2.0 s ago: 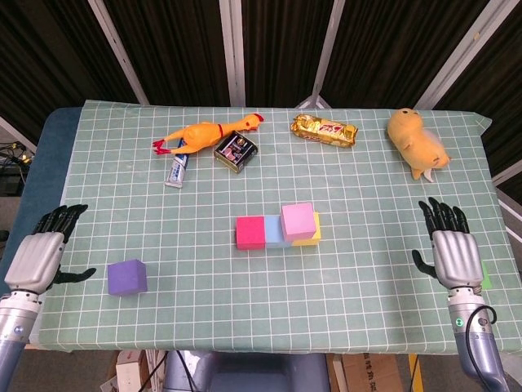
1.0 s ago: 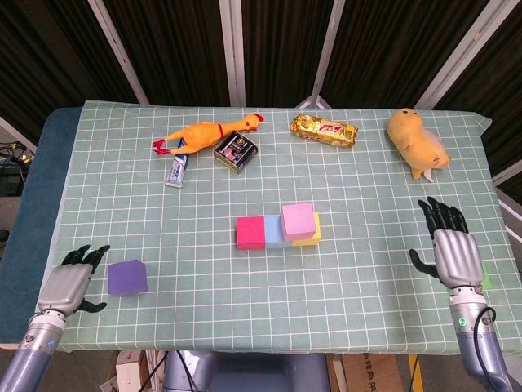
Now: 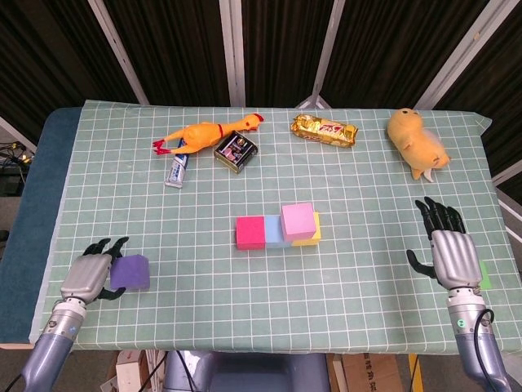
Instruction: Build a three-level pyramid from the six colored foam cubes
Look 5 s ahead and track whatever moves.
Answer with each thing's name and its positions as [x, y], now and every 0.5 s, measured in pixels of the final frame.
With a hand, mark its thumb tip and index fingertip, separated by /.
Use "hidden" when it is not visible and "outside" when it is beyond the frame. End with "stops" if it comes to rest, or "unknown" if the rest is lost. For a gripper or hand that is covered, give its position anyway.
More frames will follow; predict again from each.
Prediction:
purple foam cube: [130, 273] [163, 242] [201, 222] [236, 220] [256, 224] [258, 221] [267, 223] [268, 222] [269, 223] stops
left robot hand: [125, 289]/[127, 238] [156, 259]/[162, 205] [194, 239]/[202, 184] [232, 237]/[240, 183] [253, 239]/[259, 187] [255, 237]/[260, 185] [263, 238]/[268, 186] [264, 237]/[269, 185] [265, 237]/[270, 186] stops
right robot hand: [409, 251]/[416, 201] [410, 249]/[419, 199] [412, 248]/[422, 198] [414, 246]/[426, 197] [415, 246]/[428, 197] [414, 246]/[427, 198] stops

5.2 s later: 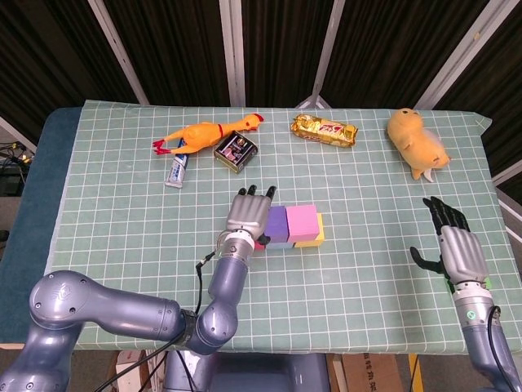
left robot hand: [269, 238]/[274, 187] [271, 238]/[276, 187] [269, 239]/[275, 188] [265, 242]/[273, 189] [255, 242]/[266, 185] [247, 235]/[256, 180] [253, 233]/[263, 181] [241, 235]/[252, 182] [213, 237]/[221, 185] [220, 238]/[228, 189] [232, 237]/[241, 188]

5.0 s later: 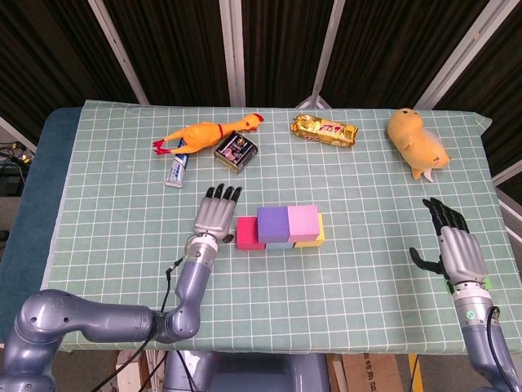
left robot hand: [232, 237]/[241, 188] [237, 236]/[246, 188] [240, 234]/[247, 187] [241, 234]/[247, 186] [236, 233]/[243, 182] [184, 221]/[183, 159] [123, 243]/[109, 178] [117, 246]/[100, 180] stops
right robot hand: [411, 248]/[423, 200] [411, 249]/[423, 201] [410, 250]/[423, 202] [410, 251]/[422, 203] [410, 251]/[422, 203] [414, 250]/[424, 202] [433, 270]/[440, 220] [453, 291]/[451, 242] [464, 293]/[458, 246] [468, 295]/[463, 249] [463, 287]/[460, 241]

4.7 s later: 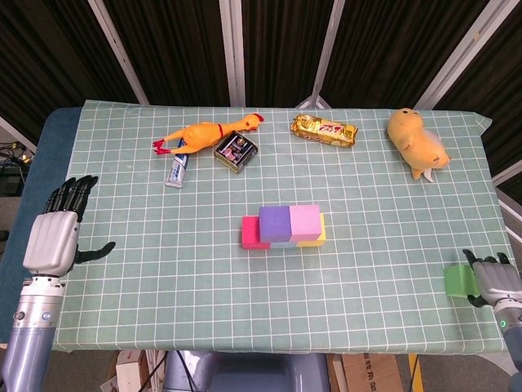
green foam cube: [467, 281] [458, 267] [398, 231] [338, 218] [308, 216] [301, 215] [297, 213] [294, 214] [292, 214] stops
right robot hand: [469, 296]/[464, 251] [458, 282]/[458, 234] [404, 249]/[395, 194] [344, 236]/[332, 180] [310, 235]/[301, 179] [301, 234]/[295, 177] [296, 232]/[291, 175] [291, 234]/[287, 177] [290, 233]/[286, 176] [287, 233]/[283, 177] [286, 234]/[282, 177]

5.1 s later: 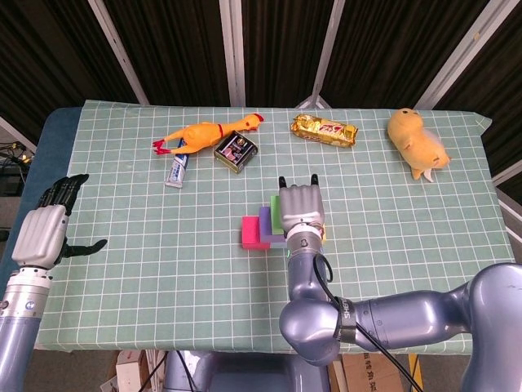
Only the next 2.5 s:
right robot hand: [285, 234]/[281, 177] [285, 234]/[281, 178] [285, 235]/[281, 180] [283, 238]/[277, 184] [299, 238]/[292, 179] [354, 228]/[354, 171]

